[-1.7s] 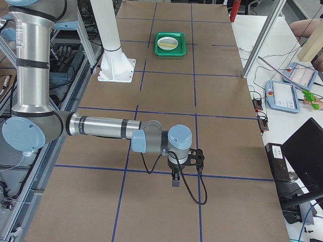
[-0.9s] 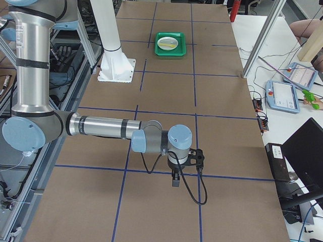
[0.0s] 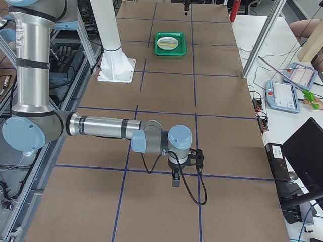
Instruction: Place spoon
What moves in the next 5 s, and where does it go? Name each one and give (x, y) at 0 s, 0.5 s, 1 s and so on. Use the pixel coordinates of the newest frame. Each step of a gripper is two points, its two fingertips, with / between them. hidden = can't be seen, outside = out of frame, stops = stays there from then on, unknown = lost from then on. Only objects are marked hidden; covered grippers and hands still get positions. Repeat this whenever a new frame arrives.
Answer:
yellow plastic spoon: (168, 45) (168, 45) (168, 45) (168, 45) (168, 45) (168, 45) (168, 45) (170, 45) (171, 46) (170, 50) (170, 53)
right gripper: (186, 15)/(186, 14) (179, 31)/(179, 29) (173, 43)/(173, 41) (169, 45)/(169, 44) (168, 46)/(168, 45) (167, 46)/(167, 45) (167, 46)/(167, 45) (169, 46)/(169, 45) (170, 46)/(170, 45) (170, 50)/(170, 49) (170, 53)/(170, 52)

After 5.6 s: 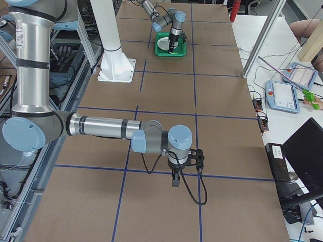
right gripper: (170, 53)/(170, 52) (175, 47)/(175, 46) (180, 37)/(180, 36) (187, 21)/(187, 19) outside outside outside outside outside outside outside

